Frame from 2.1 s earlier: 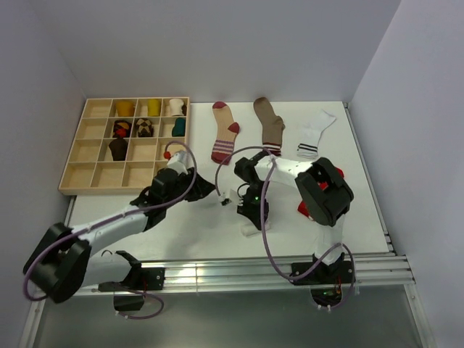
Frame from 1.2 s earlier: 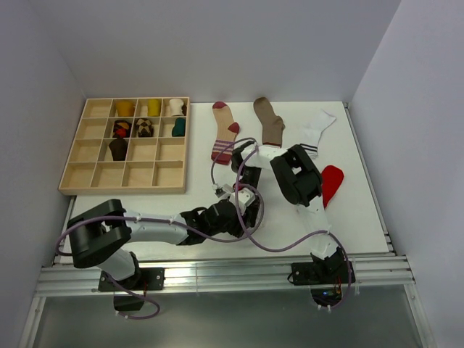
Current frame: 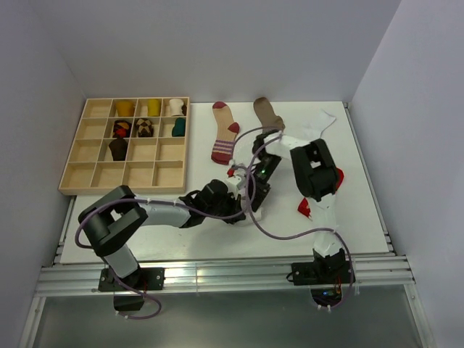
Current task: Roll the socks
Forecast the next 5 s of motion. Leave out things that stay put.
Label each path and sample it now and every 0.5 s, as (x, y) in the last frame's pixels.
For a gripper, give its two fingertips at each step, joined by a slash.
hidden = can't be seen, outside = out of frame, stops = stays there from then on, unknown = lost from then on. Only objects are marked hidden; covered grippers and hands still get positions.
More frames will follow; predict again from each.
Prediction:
robot's left gripper: (244, 217)/(244, 217) (244, 215)/(244, 215) (246, 215)/(246, 215) (245, 214)/(245, 214) (238, 210)/(240, 209) (220, 197)/(224, 196) (220, 197)/(228, 200) (231, 203)/(240, 208) (237, 206)/(244, 211) (242, 209)/(242, 209) (247, 205)/(247, 205)
robot's right gripper: (253, 211)/(255, 209) (269, 192)/(272, 182) (258, 221)/(259, 206) (254, 219)/(253, 207) (250, 212)/(250, 210) (251, 213)/(251, 211) (249, 210)/(249, 209) (250, 212)/(249, 211) (250, 212)/(250, 211) (252, 210)/(253, 206) (270, 198)/(272, 190)

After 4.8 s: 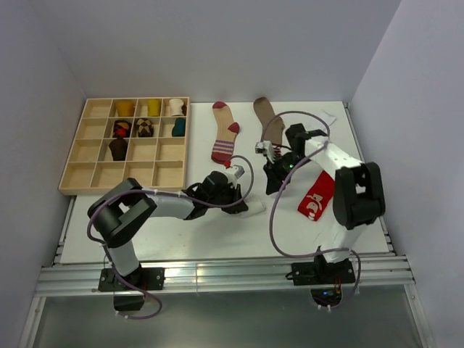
plain white sock: (251, 207) (248, 206) (244, 205) (242, 204) (240, 204) (242, 204) (244, 205) (245, 205) hidden hidden hidden
robot's left gripper: (246, 208)/(246, 208) (246, 204)/(246, 204) (245, 204)/(245, 204) (244, 204)/(244, 204) (241, 205)/(244, 204) (222, 199)/(229, 197) (207, 191)/(216, 191) (224, 203)/(234, 209) (239, 207)/(248, 218) (244, 206)/(251, 218) (246, 210)/(249, 214)
robot's right gripper: (266, 193)/(268, 187) (267, 206)/(269, 194) (258, 212)/(258, 199) (256, 212)/(256, 200) (253, 203)/(253, 200) (248, 206)/(248, 203) (250, 205)/(249, 202) (251, 208)/(251, 206) (254, 211)/(254, 209) (256, 214)/(256, 212) (258, 214)/(258, 212)

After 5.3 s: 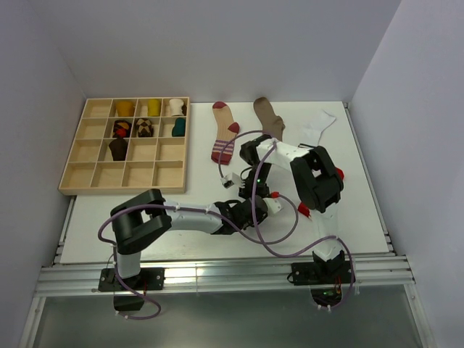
robot's left gripper: (248, 212)/(249, 213) (242, 207)/(242, 208) (175, 123)/(176, 123) (137, 143)/(137, 143) (143, 152)/(143, 152) (144, 155)/(145, 154) (146, 157)/(147, 157) (144, 157)/(147, 157) (139, 157)/(149, 154) (135, 149)/(147, 145) (146, 128)/(159, 123)
robot's right gripper: (259, 214)/(259, 211) (271, 170)/(276, 163) (290, 156)/(300, 148) (289, 161)/(299, 154) (288, 162)/(298, 155) (288, 164)/(298, 157) (288, 165)/(298, 159) (287, 167)/(297, 161) (287, 168)/(297, 161) (294, 169)/(305, 162) (314, 194)/(326, 188)

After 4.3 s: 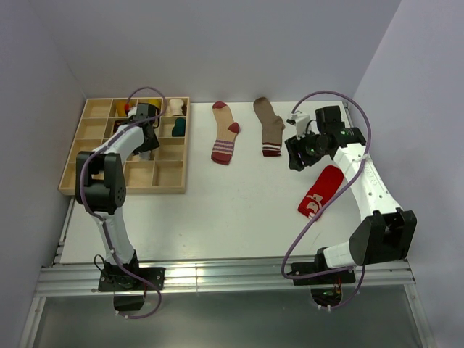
red sock with white pattern: (320, 193) (321, 193) (321, 194) (296, 186) (253, 183) (249, 180) (249, 179) (249, 178) (249, 179) (249, 180) (248, 183)
robot's left gripper: (138, 153)/(149, 149) (135, 135)/(148, 129) (164, 133)/(178, 129) (169, 138)/(183, 134) (174, 141)/(188, 138) (177, 143)/(191, 140) (175, 135)/(190, 132) (173, 132)/(188, 129) (176, 140)/(191, 137) (187, 157)/(196, 156) (219, 180)/(223, 182)
robot's right gripper: (290, 167)/(301, 159) (312, 187)/(324, 181) (315, 197)/(326, 191) (294, 193)/(302, 184) (250, 189)/(256, 180) (245, 182)/(252, 172) (256, 206)/(261, 194) (246, 208)/(250, 195) (247, 208)/(250, 198) (248, 206)/(249, 203) (246, 208)/(246, 207)

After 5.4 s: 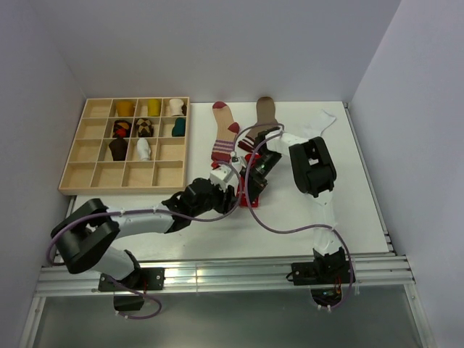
red sock with white pattern: (251, 181) (252, 182) (253, 182) (254, 182) (254, 182) (255, 183) (254, 188) (254, 193) (254, 195) (254, 196) (250, 195)
robot's left gripper: (231, 194)/(240, 200) (239, 187)/(247, 194) (241, 192)/(247, 198) (241, 196)/(246, 201) (245, 197)/(246, 198) (249, 198)/(249, 198) (244, 205)/(244, 205) (243, 212)/(243, 212) (244, 213)/(244, 213) (243, 213)/(243, 213) (239, 216)/(241, 216)
robot's right gripper: (248, 204)/(249, 203) (250, 206)/(251, 206) (252, 205)/(253, 206) (252, 205)/(254, 205) (252, 205)/(254, 205) (254, 198)/(259, 197) (271, 183)/(277, 178) (261, 208)/(265, 195) (254, 223)/(253, 211) (252, 224)/(252, 212) (251, 220)/(251, 217)

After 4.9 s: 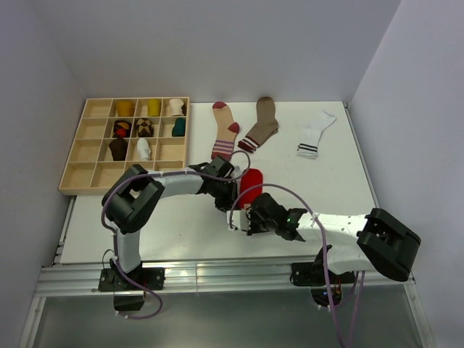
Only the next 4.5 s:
red sock with white pattern: (250, 196) (247, 193) (250, 192) (252, 193) (253, 192) (253, 193) (250, 195) (246, 198) (241, 201) (241, 201)
robot's left gripper: (240, 215)/(241, 215) (230, 204)/(236, 202) (228, 198)/(236, 199) (248, 202)/(255, 207) (250, 208)/(255, 212) (250, 209)/(255, 213) (253, 211)/(253, 211) (244, 216)/(244, 216) (242, 219)/(242, 219) (242, 219)/(242, 219)
robot's right gripper: (251, 220)/(251, 217) (251, 215)/(251, 213) (254, 213)/(254, 212) (255, 214)/(255, 213) (257, 211)/(257, 211) (258, 211)/(258, 211) (260, 208)/(262, 206) (271, 190)/(274, 184) (256, 220)/(257, 207) (249, 225)/(248, 214)

